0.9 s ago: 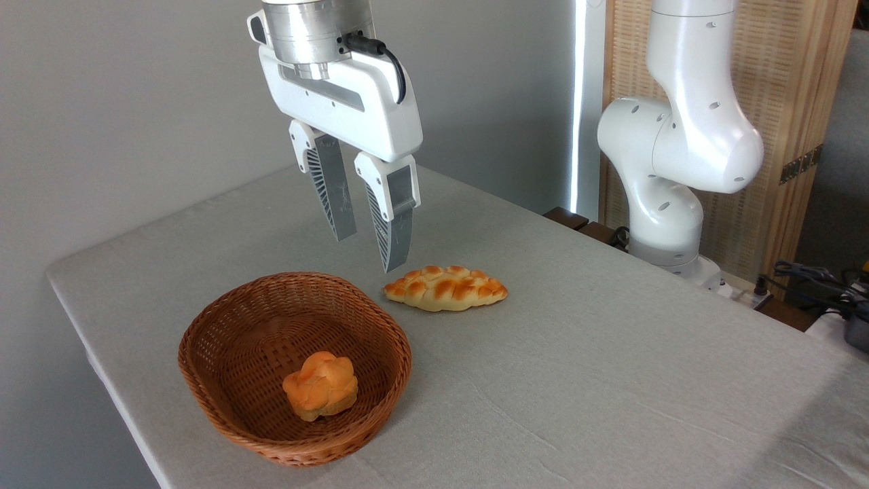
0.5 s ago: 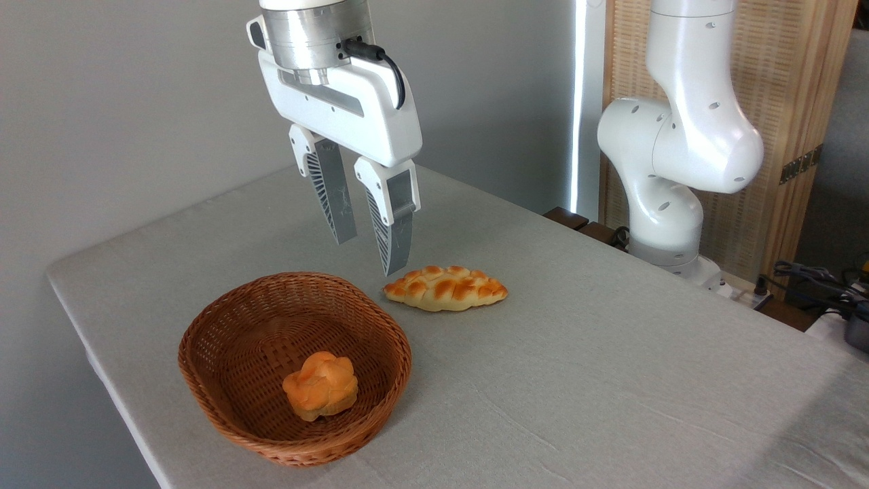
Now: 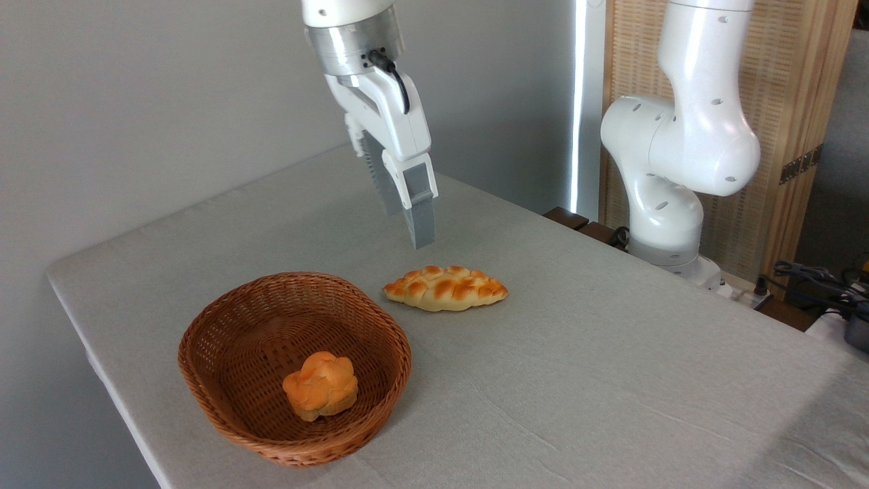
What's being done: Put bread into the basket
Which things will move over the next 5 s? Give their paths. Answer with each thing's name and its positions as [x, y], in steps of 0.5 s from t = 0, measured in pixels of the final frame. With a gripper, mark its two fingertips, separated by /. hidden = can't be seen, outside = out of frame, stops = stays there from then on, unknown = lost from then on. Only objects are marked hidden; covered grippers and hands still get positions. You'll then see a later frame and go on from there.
long braided bread: [445, 288] [445, 288] [445, 288] [445, 287] [448, 284] [409, 247] [320, 263] [271, 300] [272, 327] [282, 351] [284, 356]
robot gripper: [396, 213]/[425, 246] [436, 239]/[441, 277] [453, 263]/[447, 301] [452, 274]/[447, 306] [454, 274]/[449, 297] [416, 237]/[417, 256] [325, 250]/[342, 269] [275, 288]/[298, 308] [264, 295]/[292, 321] [260, 294]/[293, 326] [299, 270]/[341, 301]

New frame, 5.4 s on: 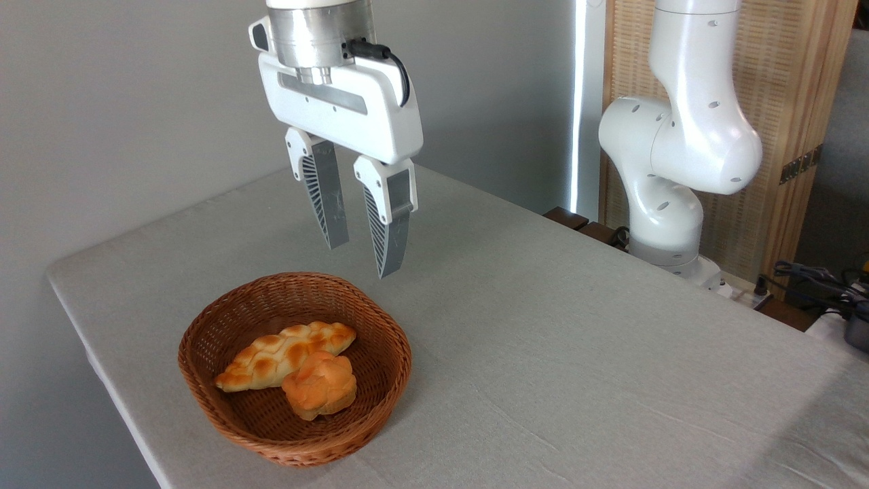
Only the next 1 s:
robot gripper: [339, 246]/[390, 274] [334, 225]/[383, 254] [335, 224]/[384, 253]

